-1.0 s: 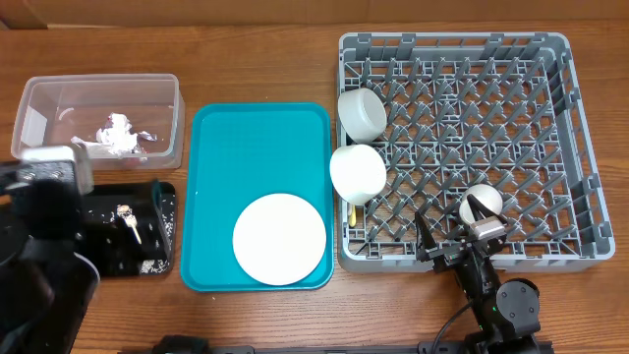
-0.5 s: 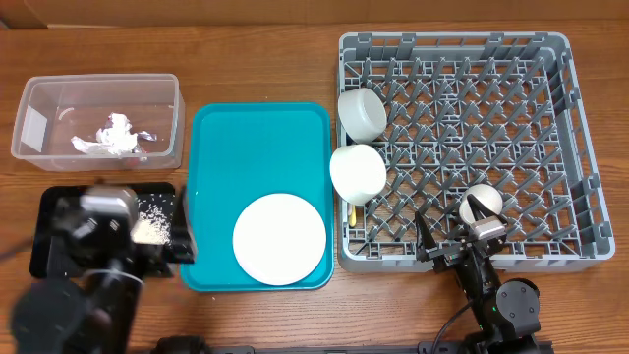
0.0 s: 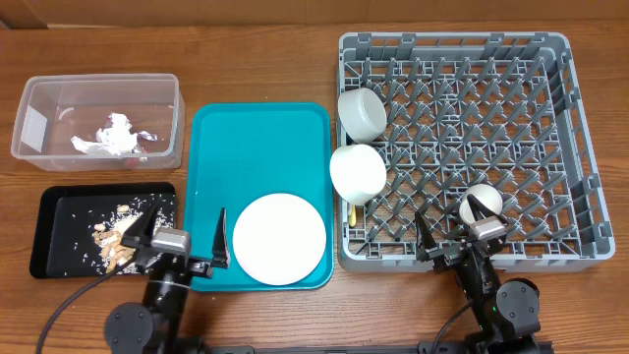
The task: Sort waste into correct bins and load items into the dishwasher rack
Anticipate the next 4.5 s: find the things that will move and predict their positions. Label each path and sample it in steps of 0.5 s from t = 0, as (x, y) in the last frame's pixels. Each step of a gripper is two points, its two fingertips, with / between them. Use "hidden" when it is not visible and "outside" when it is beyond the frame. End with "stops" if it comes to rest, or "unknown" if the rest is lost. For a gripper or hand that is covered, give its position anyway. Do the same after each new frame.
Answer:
robot's left gripper: (163, 198)/(222, 209) (179, 201)/(233, 211) stops

